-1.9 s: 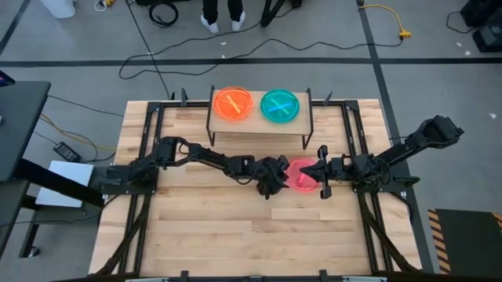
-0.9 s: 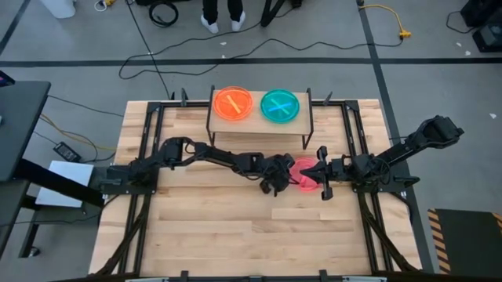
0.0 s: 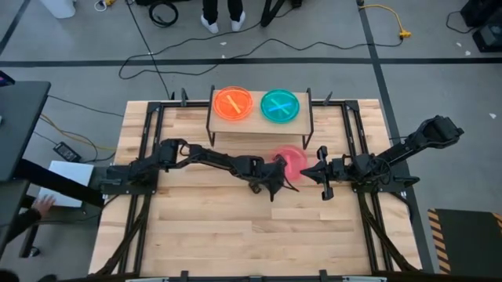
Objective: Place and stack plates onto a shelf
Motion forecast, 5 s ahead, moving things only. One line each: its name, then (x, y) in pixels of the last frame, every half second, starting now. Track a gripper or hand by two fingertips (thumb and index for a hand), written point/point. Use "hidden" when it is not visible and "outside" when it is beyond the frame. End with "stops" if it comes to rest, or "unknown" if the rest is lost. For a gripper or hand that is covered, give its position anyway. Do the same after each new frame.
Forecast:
pink plastic plate: (289, 162) (265, 152) (247, 135) (239, 120) (237, 105) stops
human hand: (38, 199)/(47, 194) outside outside outside (38, 261)/(42, 259) (46, 211)/(54, 209) (64, 200)/(73, 199) (84, 202)/(93, 202) (62, 226)/(70, 227) outside outside
robot's left gripper: (277, 175)/(277, 175) (254, 176)/(254, 176) (234, 167)/(234, 167) (237, 121)/(237, 121) (237, 118)/(237, 118) (238, 116)/(239, 119) (237, 112)/(237, 115) (243, 124)/(243, 125) (236, 149)/(236, 150) (220, 159)/(220, 160) (208, 156)/(209, 156)
robot's right gripper: (300, 172)/(300, 172) (300, 172)/(300, 172) (300, 173)/(300, 173) (300, 173)/(300, 173) (300, 173)/(300, 173) (300, 173)/(300, 173) (300, 171)/(300, 171) (298, 167)/(298, 167) (290, 162)/(290, 162) (296, 162)/(296, 162) (305, 156)/(305, 156)

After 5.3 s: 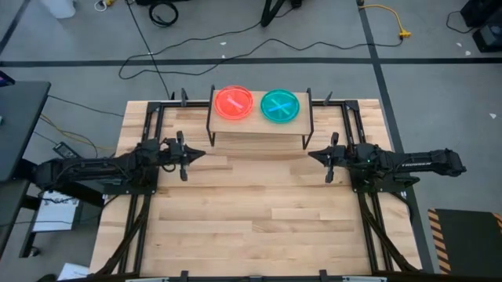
human hand: outside outside (69, 273)/(74, 264) outside outside outside outside outside outside outside (4, 250)/(7, 240)
robot's left gripper: (206, 152)/(206, 153) (199, 148)/(199, 149) (194, 145)/(194, 146) stops
robot's right gripper: (308, 153)/(308, 153) (312, 151)/(312, 151) (312, 151)/(312, 151) (315, 141)/(315, 140) stops

